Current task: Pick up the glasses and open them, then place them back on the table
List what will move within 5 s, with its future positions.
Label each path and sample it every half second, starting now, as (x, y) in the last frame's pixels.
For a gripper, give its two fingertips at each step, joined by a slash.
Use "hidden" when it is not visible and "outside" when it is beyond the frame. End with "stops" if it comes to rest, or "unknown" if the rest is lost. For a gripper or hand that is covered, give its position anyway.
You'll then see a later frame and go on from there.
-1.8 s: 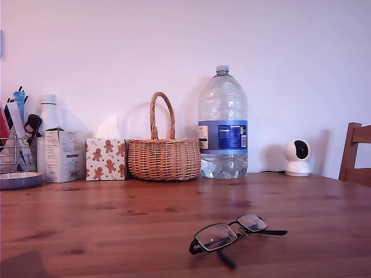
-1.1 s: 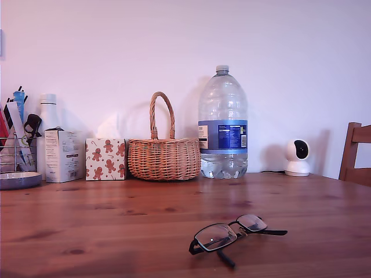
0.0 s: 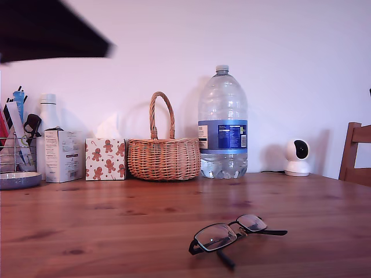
black-framed glasses: (233, 236) (233, 236) (233, 236) (233, 236) (233, 236) (232, 237) (231, 237) (233, 237) (235, 236) (247, 223) (259, 200)
robot's left gripper: (108, 50)/(108, 50) (200, 75)/(200, 75) (222, 138)/(235, 133) (234, 199)/(249, 199) (227, 219)/(240, 222) (229, 217)/(243, 219) (225, 229)/(239, 232) (231, 231)/(239, 232) (242, 232)/(243, 233) (250, 224)/(250, 224) (262, 202)/(263, 201)

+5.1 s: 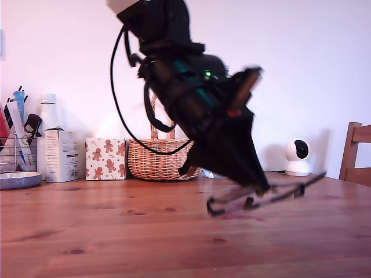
black-framed glasses: (261, 195) (242, 151) (223, 107) (212, 92) (212, 124) (211, 142) (213, 154) (213, 163) (213, 164) stops
robot's left gripper: (265, 192)/(265, 191) (234, 94)/(234, 93) (212, 58)/(212, 57) (218, 113)/(218, 112) (219, 128)/(219, 127) (217, 140)/(217, 139) (224, 147)/(224, 146) (223, 157)/(223, 156) stops
robot's right gripper: outside outside (358, 92)/(358, 93) (331, 101)/(331, 101) (290, 112)/(292, 112) (246, 120)/(244, 111) (220, 141)/(214, 121) (205, 154)/(198, 134) (195, 170)/(186, 148) (194, 165)/(189, 153) (193, 159)/(191, 153)

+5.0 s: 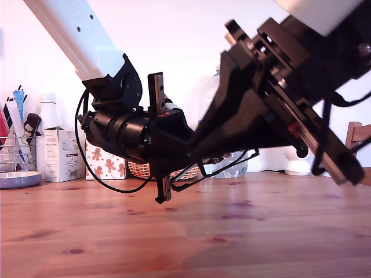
black-framed glasses: (212, 164) (215, 167) (218, 170) (216, 170) (215, 172) (216, 173) (213, 174) (213, 174) (208, 173) (198, 172) (195, 178)
robot's left gripper: (222, 158)/(222, 157) (228, 159)/(228, 158) (227, 161)/(227, 160) (226, 161)/(226, 160) (224, 163)/(224, 162) (221, 162)/(221, 162) (204, 162)/(204, 161) (204, 157)/(204, 156) (196, 155)/(196, 154) (189, 156)/(189, 156) (184, 165)/(184, 164)
robot's right gripper: (192, 157)/(189, 151) (190, 159)/(188, 154) (196, 168)/(195, 167) (202, 185)/(201, 183) (217, 210)/(216, 209) (230, 222)/(228, 221) (240, 225)/(239, 224) (257, 246)/(229, 209) (220, 219)/(204, 182) (214, 169)/(209, 139) (232, 151)/(225, 124)

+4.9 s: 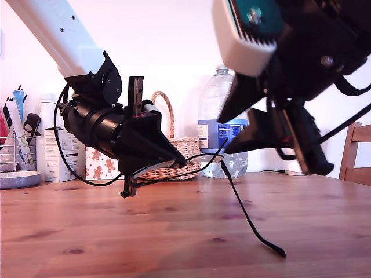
black-framed glasses: (195, 178) (194, 181) (195, 180) (196, 179) (197, 181) (197, 182) (199, 184) (201, 179) (201, 169) (199, 178) (201, 182)
robot's left gripper: (185, 165)/(185, 164) (182, 169)/(182, 169) (183, 169)/(183, 169) (184, 170)/(184, 169) (185, 170)/(186, 169) (185, 170)/(186, 169) (186, 170)/(186, 169) (191, 161)/(191, 161) (192, 158)/(192, 158) (189, 168)/(189, 167) (187, 173)/(187, 172)
robot's right gripper: (229, 151)/(223, 124) (229, 153)/(222, 129) (234, 165)/(226, 143) (228, 152)/(221, 134) (224, 149)/(221, 141) (225, 149)/(224, 147) (233, 159)/(233, 159) (249, 183)/(249, 182) (242, 163)/(238, 153) (224, 130)/(221, 118) (231, 142)/(226, 131)

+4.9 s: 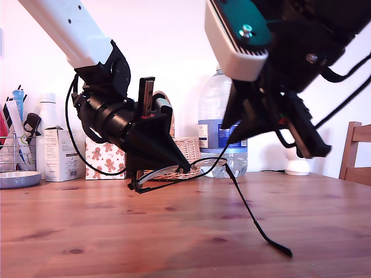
black-framed glasses: (201, 181) (202, 189) (204, 191) (205, 193) (206, 195) (207, 191) (210, 188) (209, 191) (204, 197) stops
robot's left gripper: (189, 170)/(189, 170) (189, 179)/(189, 178) (191, 180)/(192, 180) (192, 181)/(192, 181) (193, 181)/(193, 181) (193, 174)/(193, 173) (193, 171)/(193, 170) (193, 171)/(193, 170) (195, 169)/(195, 169) (195, 175)/(195, 175) (194, 171)/(195, 170)
robot's right gripper: (230, 142)/(225, 130) (232, 150)/(227, 138) (234, 162)/(228, 151) (235, 164)/(232, 159) (241, 171)/(240, 170) (247, 187)/(246, 186) (244, 201)/(243, 200) (243, 227)/(230, 206) (245, 224)/(236, 207) (241, 211)/(240, 211) (238, 209)/(238, 209)

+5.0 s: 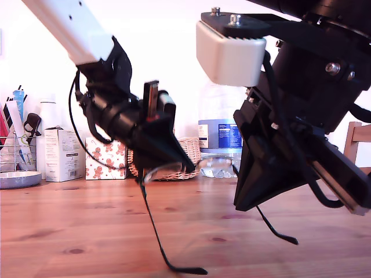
black-framed glasses: (203, 197) (201, 140) (185, 140) (168, 141) (165, 137) (163, 131) (179, 124) (178, 90) (171, 78) (176, 97) (180, 115)
robot's left gripper: (194, 171)/(195, 170) (192, 110)/(193, 110) (176, 92)/(176, 92) (174, 105)/(175, 105) (182, 112)/(182, 112) (178, 105)/(178, 105) (197, 96)/(198, 96) (185, 41)/(185, 41) (178, 79)/(179, 80) (172, 78)/(172, 78) (176, 82)/(176, 82)
robot's right gripper: (238, 209)/(238, 209) (239, 210)/(238, 209) (254, 211)/(254, 210) (289, 180)/(289, 179) (305, 169)/(306, 169) (324, 165)/(325, 164) (335, 163)/(335, 163) (331, 162)/(331, 161) (328, 161)/(328, 161) (327, 160)/(327, 160) (325, 158)/(325, 158)

